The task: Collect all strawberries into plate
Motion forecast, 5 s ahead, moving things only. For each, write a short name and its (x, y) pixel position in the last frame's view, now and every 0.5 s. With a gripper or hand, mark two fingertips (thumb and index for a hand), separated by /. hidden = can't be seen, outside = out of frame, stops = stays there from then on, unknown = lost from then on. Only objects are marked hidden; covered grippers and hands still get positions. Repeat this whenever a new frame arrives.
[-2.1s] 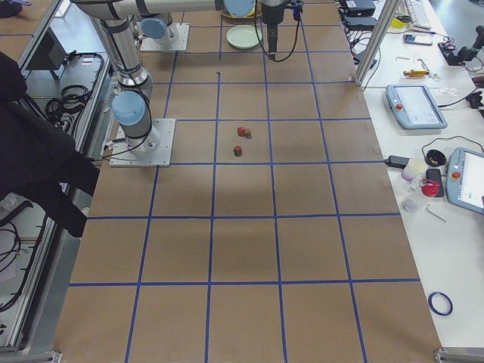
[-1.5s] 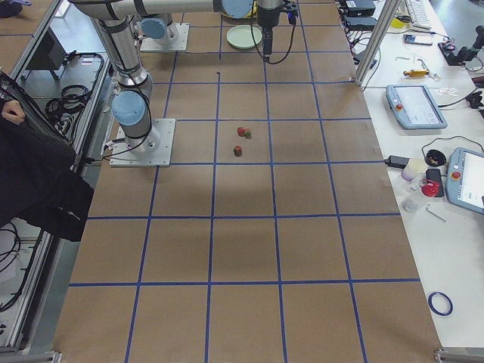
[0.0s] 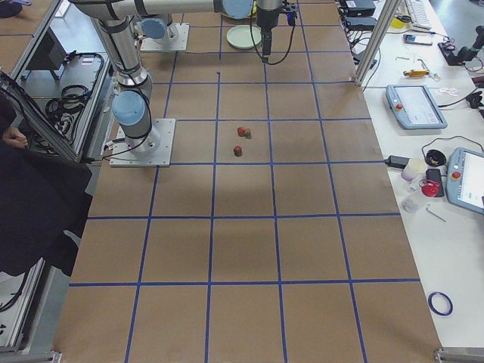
red strawberry: (237, 151) (237, 151) (237, 151) (237, 151) (237, 151) (237, 151) (238, 151) (238, 151) (241, 148) (247, 144) (253, 139)
person's hand: (26, 142)/(24, 147) (31, 141)/(29, 147) (35, 139)/(33, 146) (39, 138)/(36, 145) (39, 138)/(36, 145) (39, 137)/(36, 144) (38, 137)/(36, 143) (38, 134)/(37, 142) (38, 132)/(38, 140) (40, 131)/(40, 139) (41, 129)/(43, 138)
robot's right gripper: (264, 48)/(265, 62) (265, 65)/(265, 79) (262, 91)/(261, 106) (255, 105)/(257, 121) (243, 120)/(247, 136) (231, 137)/(236, 153) (238, 143)/(243, 159) (241, 142)/(245, 157) (240, 143)/(243, 157) (240, 149)/(241, 154) (246, 148)/(247, 153)

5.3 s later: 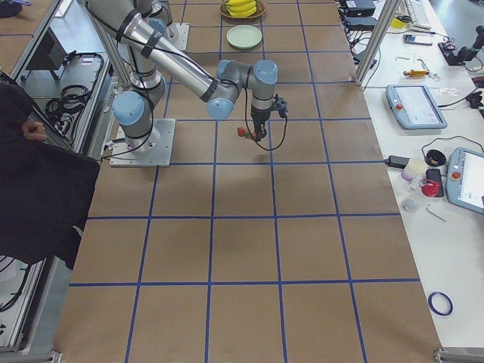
red strawberry: (256, 136) (258, 110) (260, 85) (254, 70) (250, 66) stops
robot's right gripper: (257, 135)/(259, 140) (264, 110)/(265, 114) (261, 83)/(262, 87) (255, 65)/(256, 69) (250, 66)/(250, 71) (251, 61)/(251, 73) (260, 68)/(262, 80) (266, 93)/(268, 106) (260, 118)/(259, 132) (249, 125)/(247, 139) (247, 130)/(247, 137)

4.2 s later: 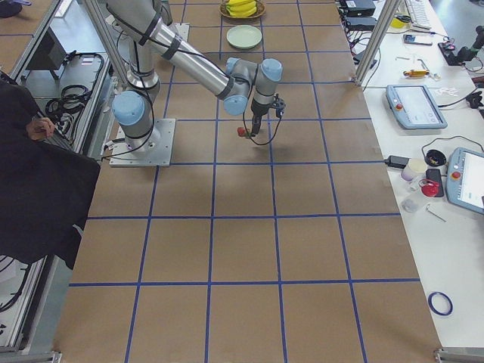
strawberry with green top: (247, 133) (250, 132) (252, 131) (255, 117) (257, 89) (257, 76) (253, 76) (250, 76) (250, 76) hidden hidden
robot's right gripper: (254, 122)/(253, 136) (248, 126)/(247, 139) (248, 131)/(248, 137) (260, 118)/(261, 124) (261, 87)/(262, 93) (255, 69)/(254, 75) (250, 73)/(249, 79) (254, 67)/(253, 79) (261, 77)/(262, 90) (256, 99)/(260, 114) (244, 120)/(247, 135)

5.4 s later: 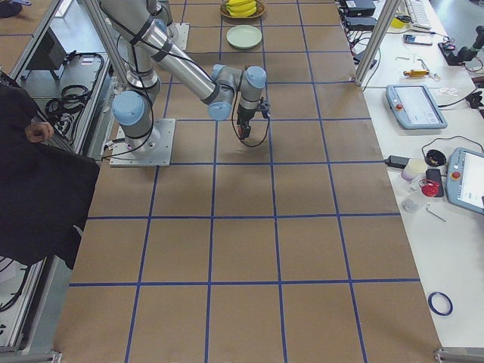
red strawberry: (241, 132) (248, 134) (252, 137) (254, 140) (255, 141) (255, 141) (255, 141) (256, 141) (258, 138) (260, 136) (254, 117)
person's hand: (48, 127)/(50, 136) (41, 124)/(43, 133) (37, 110)/(39, 118) (36, 87)/(38, 95) (37, 72)/(39, 80) (40, 70)/(42, 78) (44, 67)/(46, 75) (46, 66)/(49, 73) outside outside outside
robot's right gripper: (239, 125)/(242, 139) (238, 133)/(240, 138) (243, 133)/(243, 134) (246, 133)/(246, 135) (252, 126)/(257, 137) (250, 129)/(257, 142) (249, 135)/(254, 145) (248, 136)/(254, 146) (250, 139)/(254, 145) (254, 138)/(256, 142) (260, 120)/(261, 124)

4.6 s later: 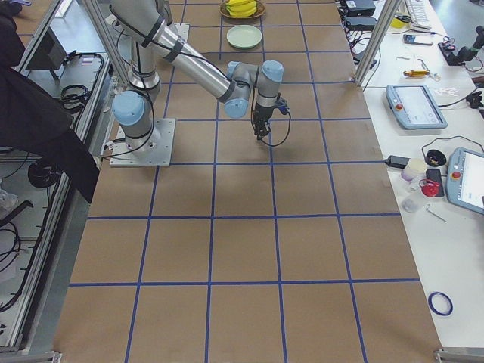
red strawberry: (260, 135) (252, 112) (244, 89) (237, 71) stops
robot's left gripper: outside outside outside outside outside outside outside/(251, 5) outside/(251, 7) (253, 2)/(253, 12) (253, 22)/(254, 32) (253, 31)/(255, 42)
robot's right gripper: (256, 136)/(258, 140) (259, 115)/(260, 119) (247, 85)/(247, 89) (235, 70)/(235, 74) (236, 71)/(235, 76) (245, 61)/(245, 74) (258, 50)/(259, 63) (271, 45)/(272, 60) (264, 46)/(265, 61) (258, 47)/(259, 62) (253, 49)/(253, 64)

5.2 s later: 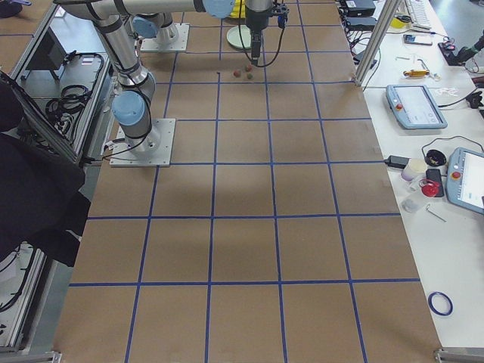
red strawberry: (248, 69) (248, 69) (248, 69) (248, 69) (251, 59) (246, 51) (239, 44) (234, 39) stops
robot's left gripper: (252, 35)/(255, 45) (252, 50)/(257, 59) (249, 60)/(250, 70) (247, 67)/(247, 72) (251, 61)/(251, 65) (251, 44)/(251, 47) (245, 36)/(244, 39) (247, 34)/(246, 41) (253, 47)/(253, 54) (253, 64)/(254, 71) (251, 73)/(253, 80)

